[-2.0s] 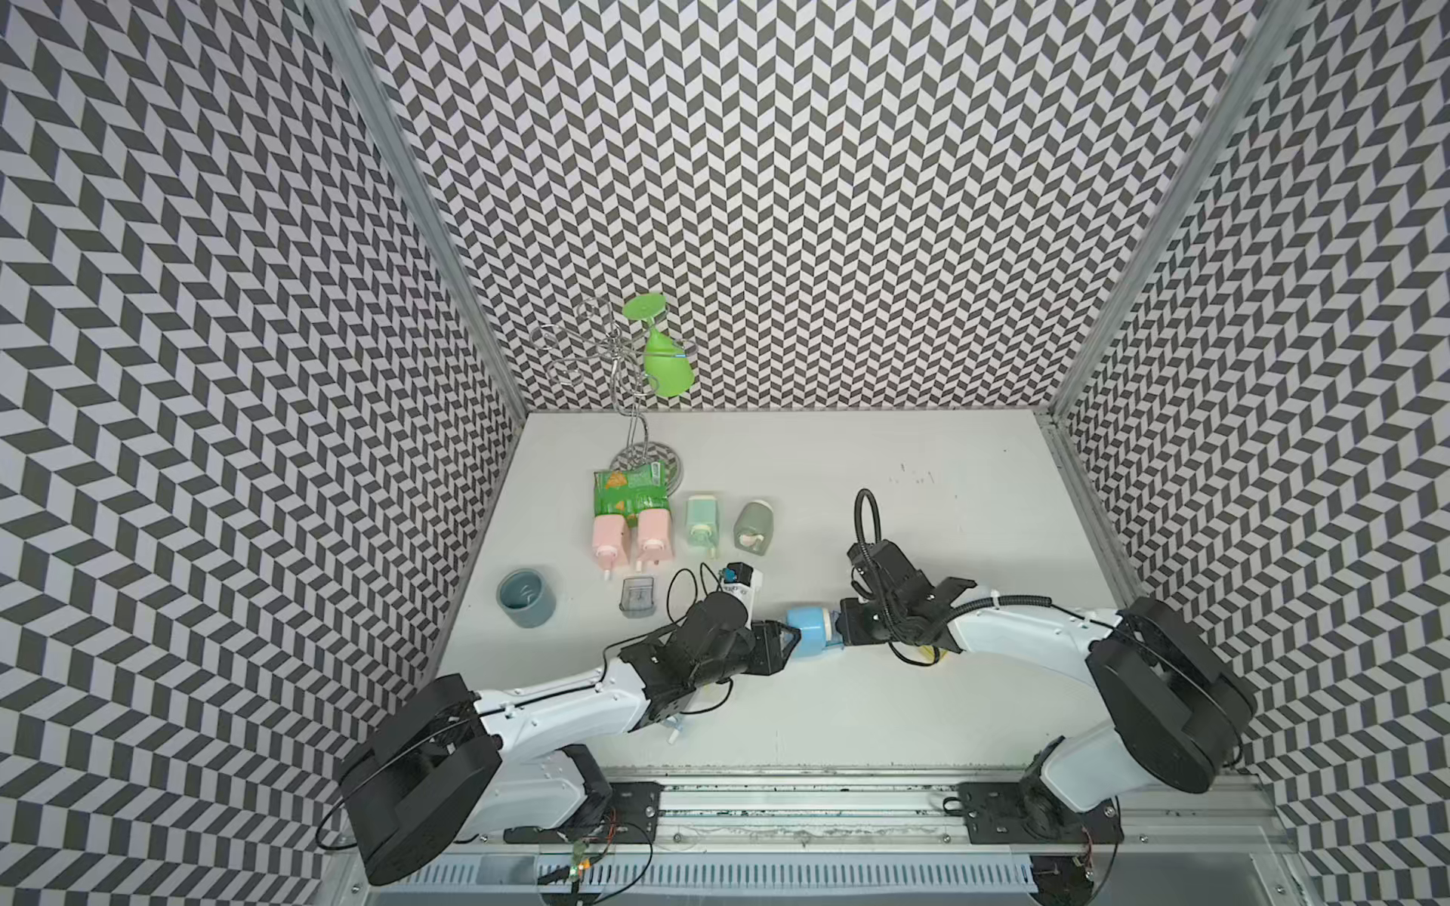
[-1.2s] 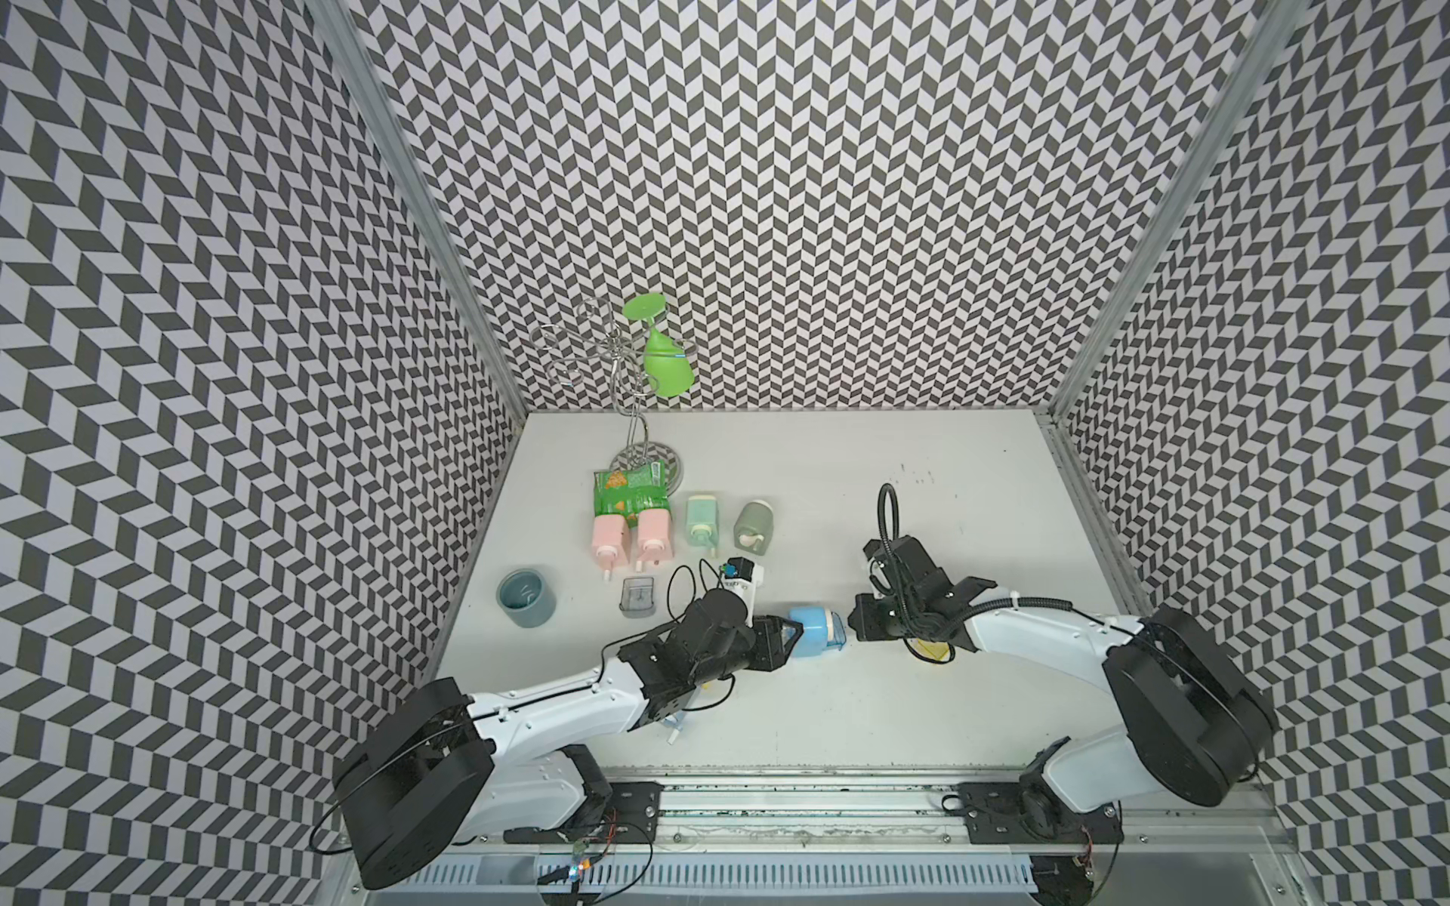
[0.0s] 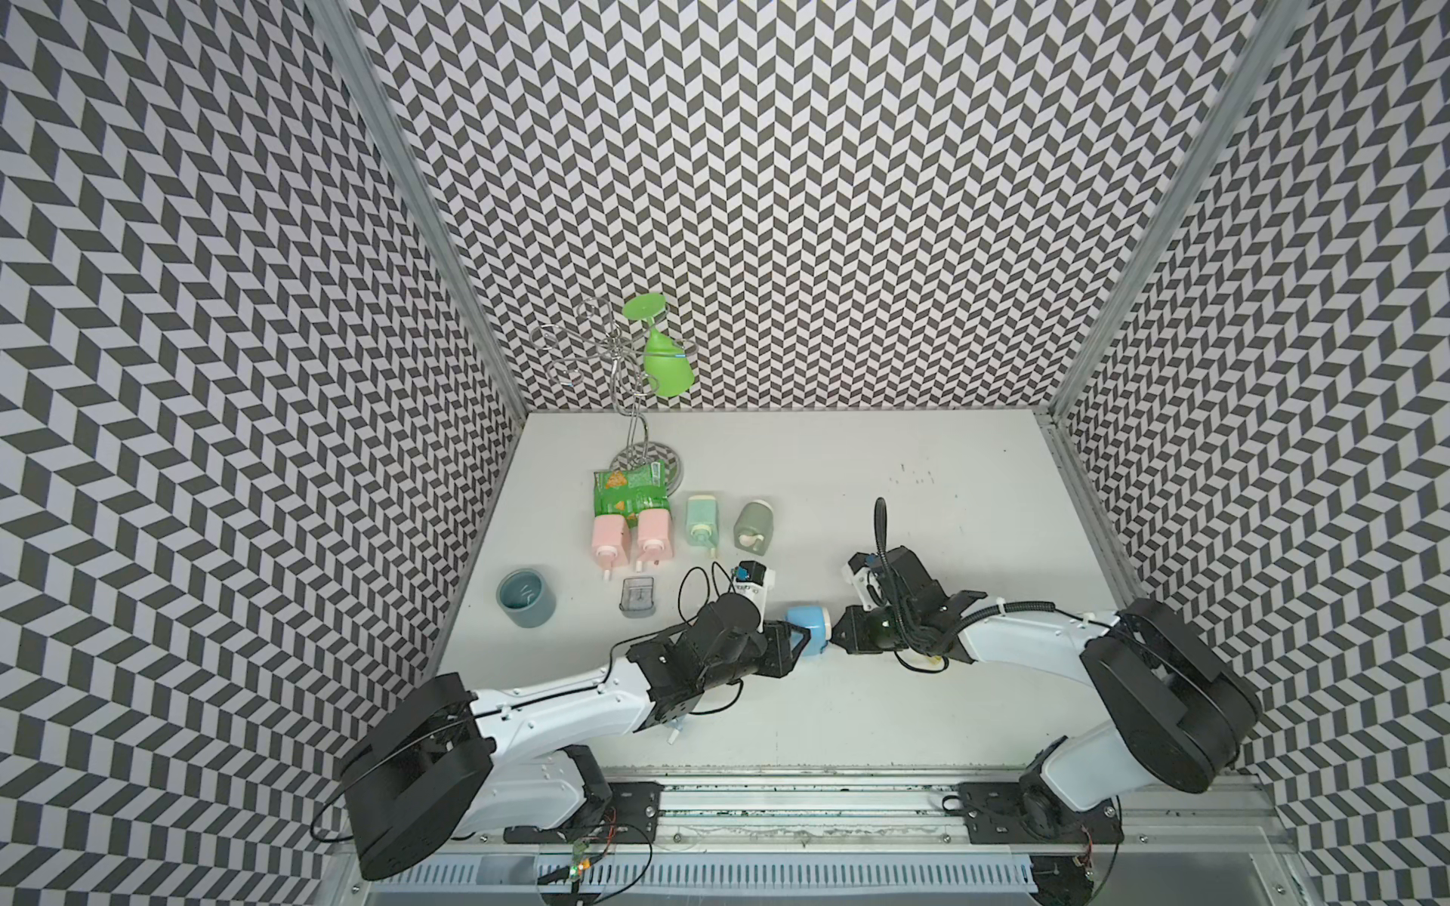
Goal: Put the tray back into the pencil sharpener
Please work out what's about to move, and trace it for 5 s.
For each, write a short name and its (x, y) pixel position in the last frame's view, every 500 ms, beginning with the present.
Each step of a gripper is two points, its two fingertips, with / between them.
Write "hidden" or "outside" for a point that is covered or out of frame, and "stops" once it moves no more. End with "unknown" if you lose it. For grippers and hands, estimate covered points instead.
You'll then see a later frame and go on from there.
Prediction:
bright blue pencil sharpener: (804, 630) (804, 630) (807, 630) (808, 629) (807, 628) (803, 634) (800, 636) (814, 597) (833, 553) (821, 540) (818, 534)
left gripper: (809, 639)/(800, 618) (807, 634)/(800, 614) (808, 633)/(801, 614) (812, 638)/(805, 615) (818, 649)/(811, 618) (818, 654)/(811, 622) (816, 650)/(806, 621) (830, 604)/(811, 581) (850, 556)/(822, 544) (839, 540)/(808, 533) (845, 539)/(805, 531)
right gripper: (831, 639)/(831, 632) (834, 639)/(834, 632) (829, 643)/(831, 637) (842, 631)/(841, 622) (870, 604)/(864, 591) (877, 606)/(871, 592) (881, 604)/(874, 590) (896, 590)/(887, 574) (914, 585)/(905, 567) stops

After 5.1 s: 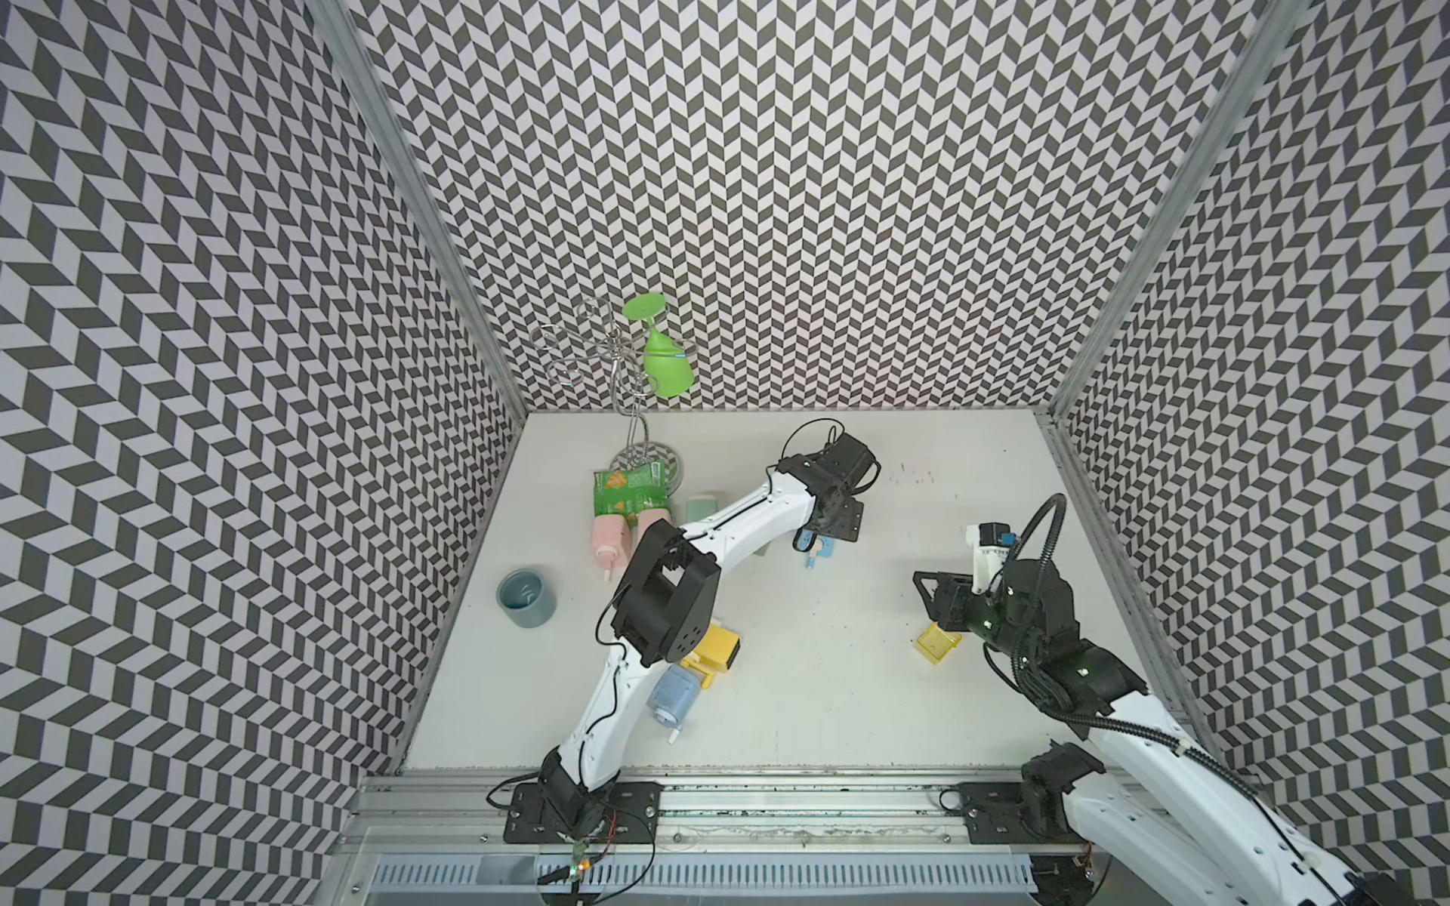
clear yellow tray: (936, 643) (936, 643) (936, 643) (928, 644) (894, 646) (888, 646) hidden hidden hidden hidden (854, 641)
left gripper: (847, 539)/(804, 530) (829, 528)/(827, 489) (752, 566)/(750, 521) (749, 562)/(749, 512) (742, 562)/(742, 512) (737, 563)/(737, 516) (732, 569)/(730, 522) (731, 571)/(731, 523) (728, 572)/(727, 523) (724, 581)/(723, 532) (714, 598)/(715, 551)
right gripper: (922, 591)/(913, 573) (951, 627)/(949, 609) (942, 652)/(947, 632) (930, 656)/(935, 635) (897, 657)/(902, 634) (888, 644)/(885, 622) (866, 668)/(859, 644) (866, 676)/(859, 649) (847, 668)/(841, 641) (829, 652)/(820, 624) (816, 641)/(808, 614)

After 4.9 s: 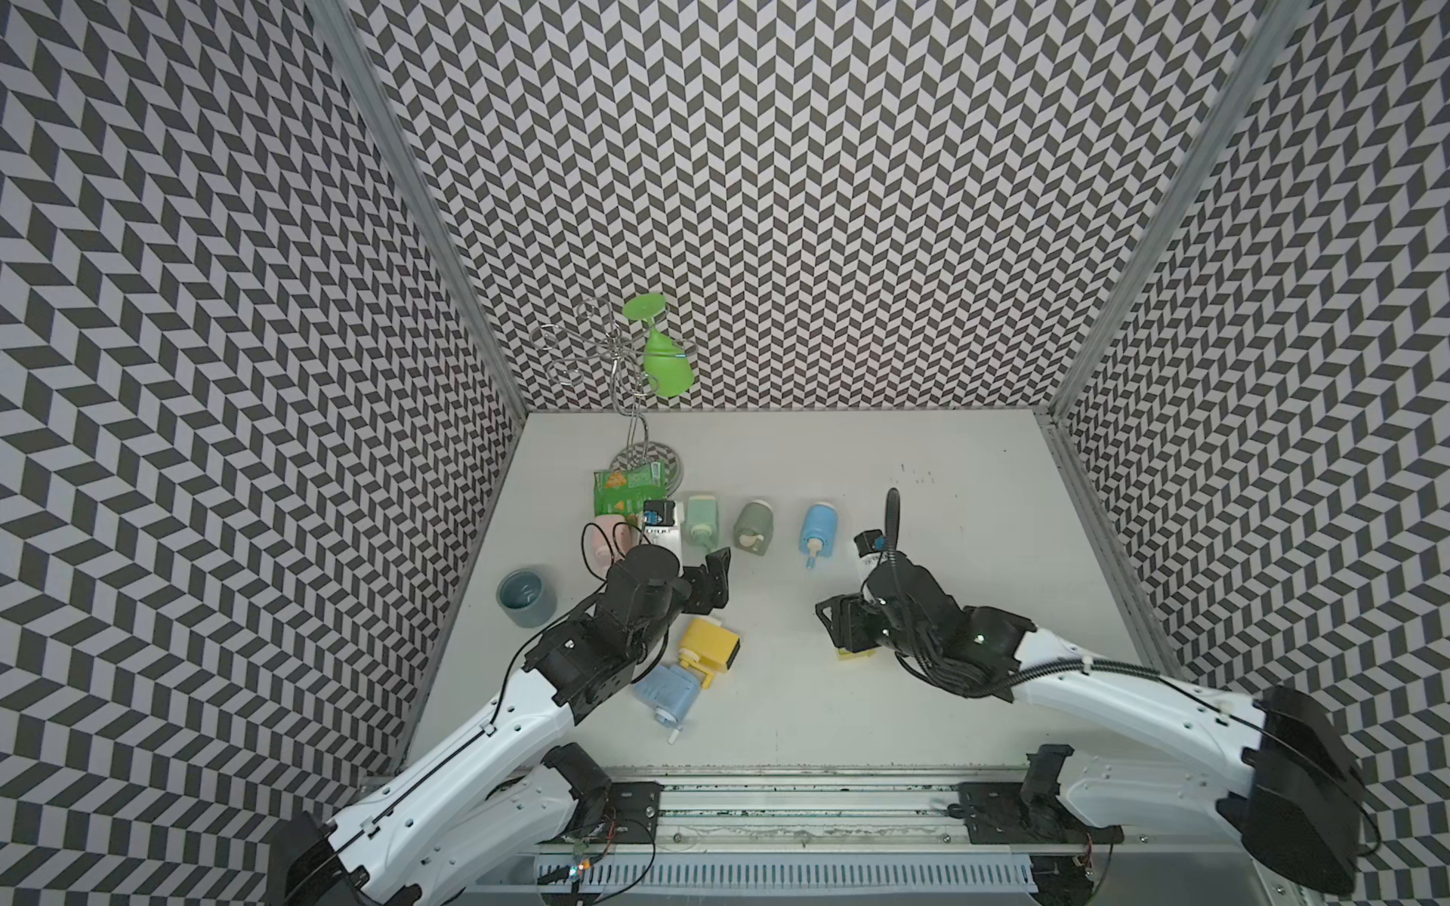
yellow pencil sharpener: (709, 650) (709, 650) (709, 650) (705, 650) (705, 650) (715, 646) (738, 615) (750, 593) stops
left gripper: (723, 598)/(725, 550) (682, 596)/(675, 553) (673, 593)/(666, 550) (673, 593)/(666, 550) (673, 593)/(666, 550) (675, 592)/(670, 545) (697, 600)/(707, 551) (728, 605)/(741, 573) (737, 604)/(751, 580) (739, 602)/(749, 579) (756, 599)/(738, 574)
right gripper: (834, 636)/(816, 607) (745, 659)/(777, 641) (727, 666)/(734, 636) (718, 666)/(726, 636) (712, 660)/(723, 636) (728, 661)/(735, 635) (743, 639)/(761, 615) (751, 621)/(772, 600) (749, 612)/(774, 592) (755, 611)/(779, 588) (843, 621)/(828, 581)

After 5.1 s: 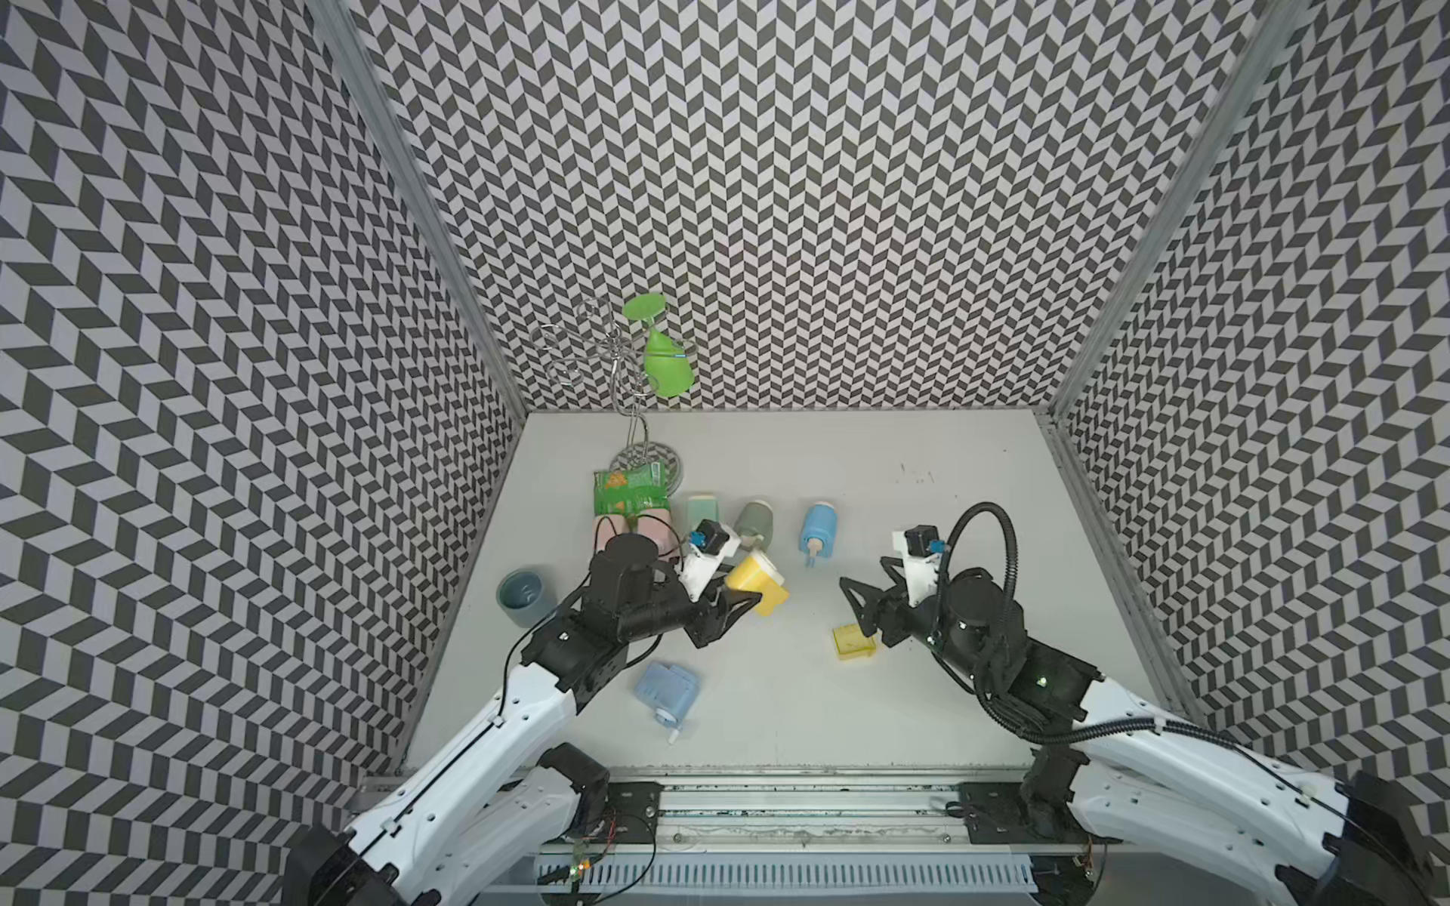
yellow pencil sharpener: (757, 584) (804, 641) (809, 641) (818, 641) (820, 639) (822, 636) (822, 636) (822, 636) (822, 636) (822, 632) hidden
left gripper: (759, 598)/(736, 573) (807, 657)/(800, 630) (811, 652)/(804, 627) (816, 654)/(809, 627) (820, 652)/(811, 625) (822, 652)/(813, 625) (823, 651)/(813, 625) (824, 650)/(813, 625) (825, 650)/(813, 625) (827, 646)/(813, 621) (853, 622)/(835, 600)
right gripper: (861, 623)/(838, 580) (877, 632)/(866, 612) (870, 641)/(863, 623) (865, 641)/(861, 627) (863, 639)/(859, 625) (859, 636)/(854, 625) (856, 639)/(852, 628) (852, 641)/(850, 631) (844, 649)/(844, 640) (876, 619)/(870, 606) (921, 593)/(913, 573)

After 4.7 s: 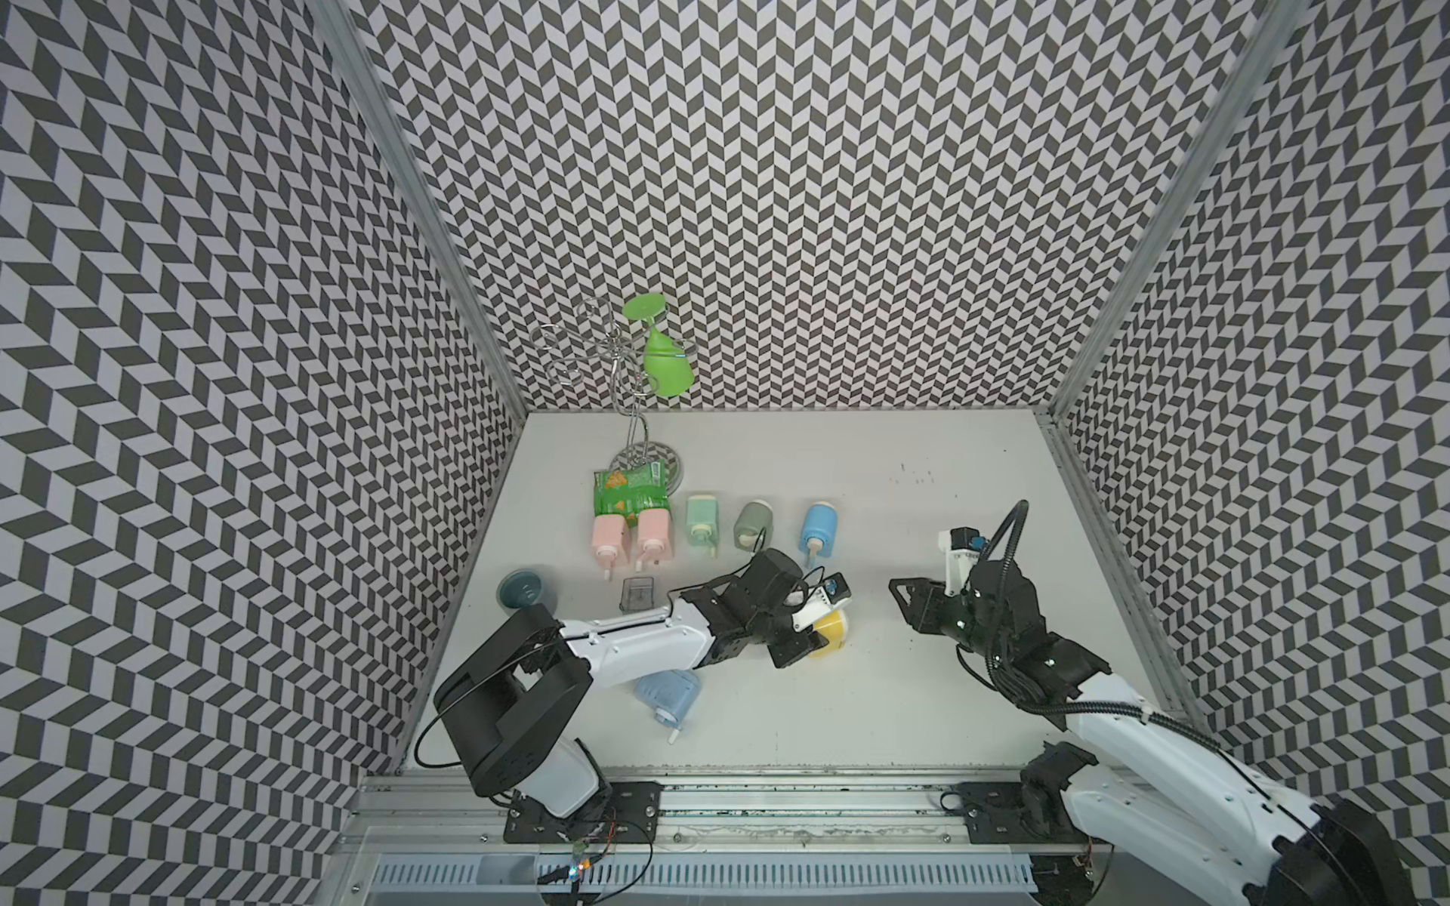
yellow pencil sharpener: (822, 630) hidden hidden hidden hidden hidden (861, 537) stops
left gripper: (829, 643)/(813, 618) (869, 608)/(849, 587) (892, 576)/(868, 560) (884, 553)/(854, 541) (891, 553)/(854, 540) (891, 553)/(857, 533) (796, 557)/(777, 528) (707, 567)/(686, 542) (618, 578)/(596, 556) (581, 583)/(559, 563) (578, 584)/(557, 564)
right gripper: (897, 598)/(888, 582) (937, 590)/(930, 567) (964, 584)/(959, 557) (968, 585)/(961, 557) (970, 587)/(963, 560) (958, 589)/(950, 563) (892, 593)/(879, 568) (796, 604)/(786, 577) (700, 614)/(694, 585) (650, 616)/(646, 588) (632, 612)/(628, 587)

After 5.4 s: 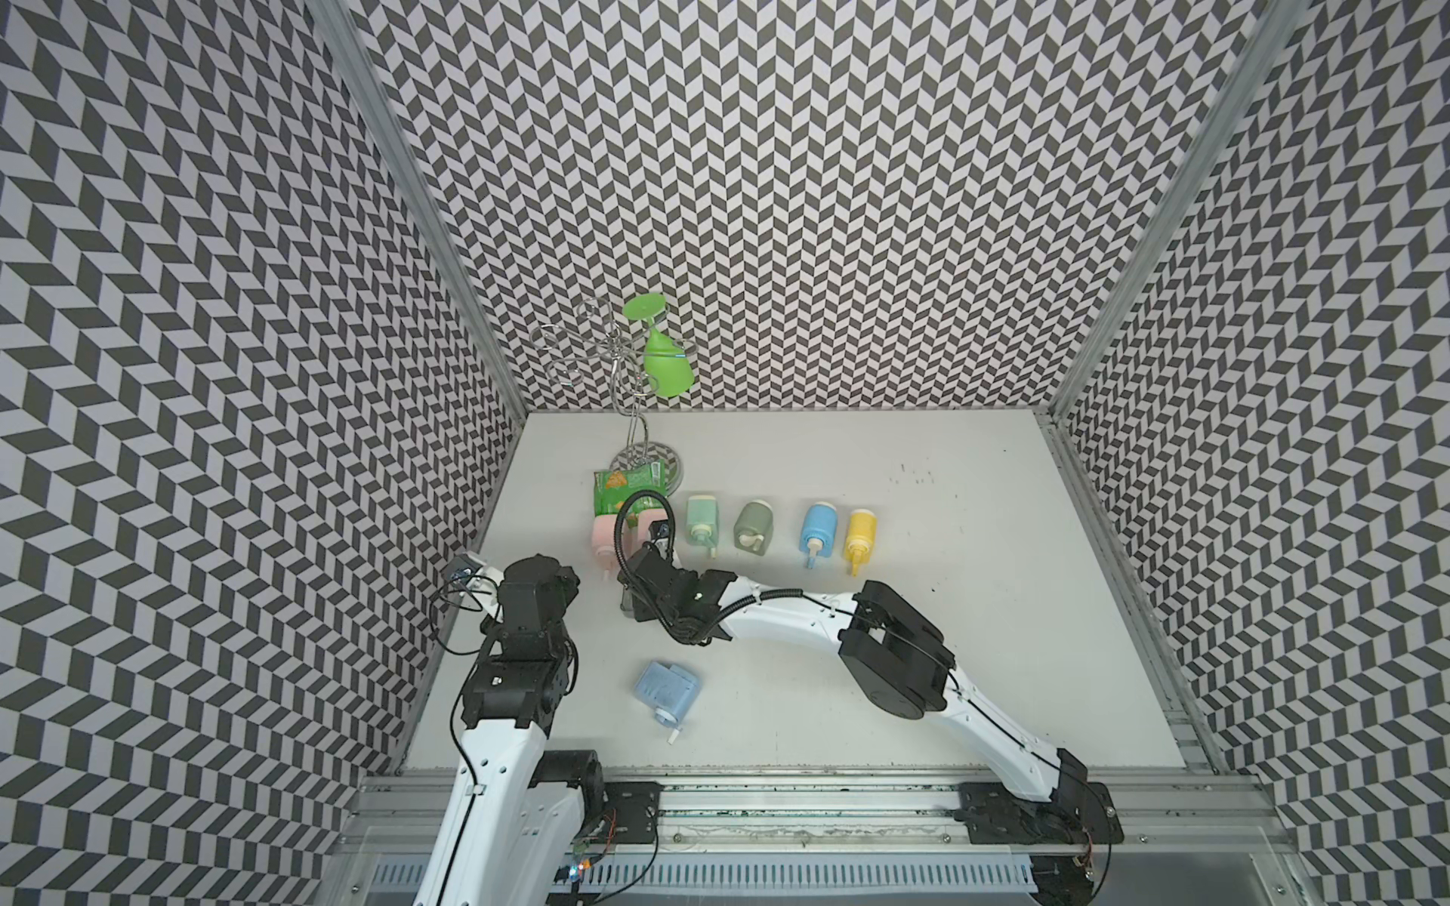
clear grey tray: (639, 596) (668, 598) (705, 600) (763, 612) (807, 626) (807, 642) (809, 643) hidden hidden (809, 643) (809, 643)
left gripper: (576, 587)/(555, 564) (579, 584)/(553, 557) (584, 580)/(551, 546) (603, 576)/(579, 537) (617, 573)/(601, 530) (619, 573)/(603, 530) (619, 573)/(603, 530) (621, 574)/(603, 533) (618, 574)/(596, 535) stops
right gripper: (634, 609)/(632, 591) (669, 611)/(666, 594) (714, 614)/(709, 598) (774, 620)/(769, 607) (818, 630)/(813, 618) (816, 642)/(810, 627) (803, 627)/(804, 612) (743, 651)/(764, 632) (698, 698)/(723, 676) (673, 729)/(705, 709) (661, 718)/(693, 700)

